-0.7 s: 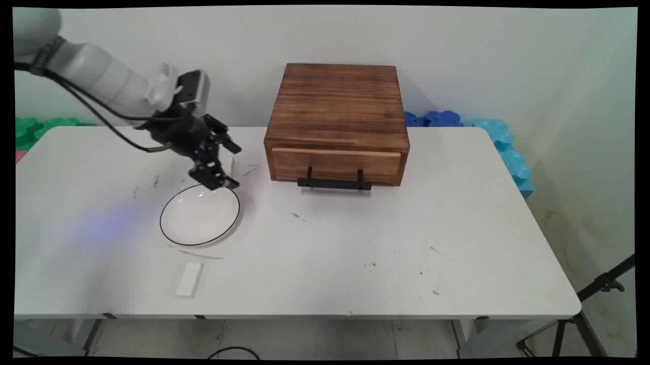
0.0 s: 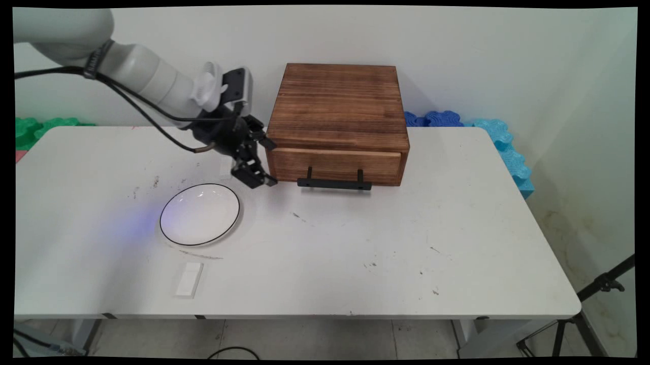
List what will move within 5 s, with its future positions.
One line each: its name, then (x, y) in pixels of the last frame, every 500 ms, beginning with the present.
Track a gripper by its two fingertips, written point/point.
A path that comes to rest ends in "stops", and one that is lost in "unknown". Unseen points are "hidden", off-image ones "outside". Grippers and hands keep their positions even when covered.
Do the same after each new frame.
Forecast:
wooden drawer with black handle: (337, 133) (337, 133) (337, 133) (337, 133) (337, 133) (337, 133) (337, 134) (337, 136) (337, 143) (337, 154) (336, 165)
black robot gripper: (274, 146)/(275, 182) (291, 150)/(292, 187) (307, 154)/(309, 191) (323, 159)/(326, 195) (330, 169)/(333, 204) (333, 175)/(335, 209) (335, 181)/(337, 215) (336, 188)/(338, 222) (335, 198)/(338, 234) (333, 212)/(336, 251) (331, 228)/(333, 268)

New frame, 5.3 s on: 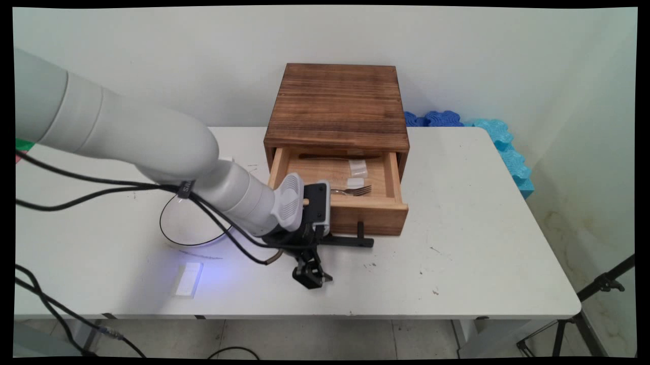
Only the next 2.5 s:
wooden drawer with black handle: (336, 172) (336, 182) (336, 191) (335, 198) (335, 205) (335, 211)
metal table knife: (339, 157) (339, 165) (339, 171) (339, 178) (339, 183) (339, 188)
metal fork: (330, 191) (330, 200) (329, 209) (329, 217) (329, 224) (328, 230)
black robot gripper: (330, 237)/(332, 279) (328, 250)/(330, 294) (328, 263)/(330, 308) (329, 274)/(332, 320) (329, 282)/(332, 330) (329, 290)/(332, 339)

